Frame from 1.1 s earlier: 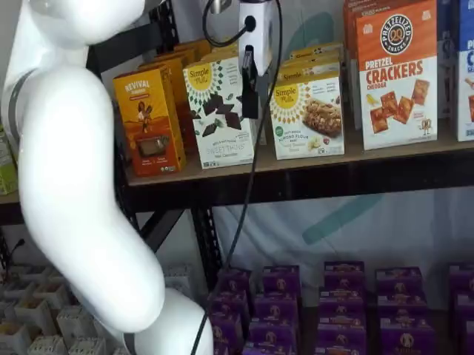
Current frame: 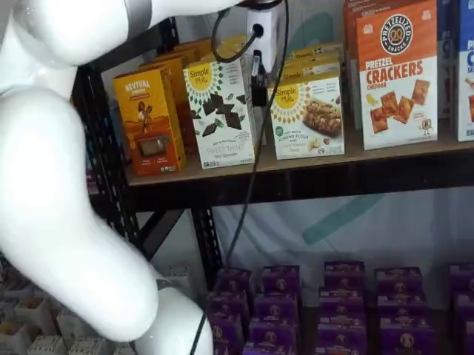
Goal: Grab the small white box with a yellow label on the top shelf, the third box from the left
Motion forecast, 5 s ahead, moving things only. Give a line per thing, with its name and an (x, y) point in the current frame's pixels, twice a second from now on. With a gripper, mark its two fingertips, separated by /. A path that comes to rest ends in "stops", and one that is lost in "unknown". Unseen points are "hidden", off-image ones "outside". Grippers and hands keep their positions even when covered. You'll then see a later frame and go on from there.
white and yellow almond flour bar box: (307, 116) (307, 116) (307, 116) (307, 116) (307, 116) (307, 116) (305, 117) (305, 117) (304, 118) (300, 122) (296, 127)
gripper: (261, 104)/(270, 71) (281, 103)/(287, 74) (283, 109)/(289, 84) (285, 110)/(291, 89) (287, 111)/(292, 94) (288, 109)/(293, 94) (289, 106)/(293, 95) (290, 105)/(293, 96) (289, 105)/(292, 96) (284, 104)/(287, 96) (279, 107)/(283, 99)

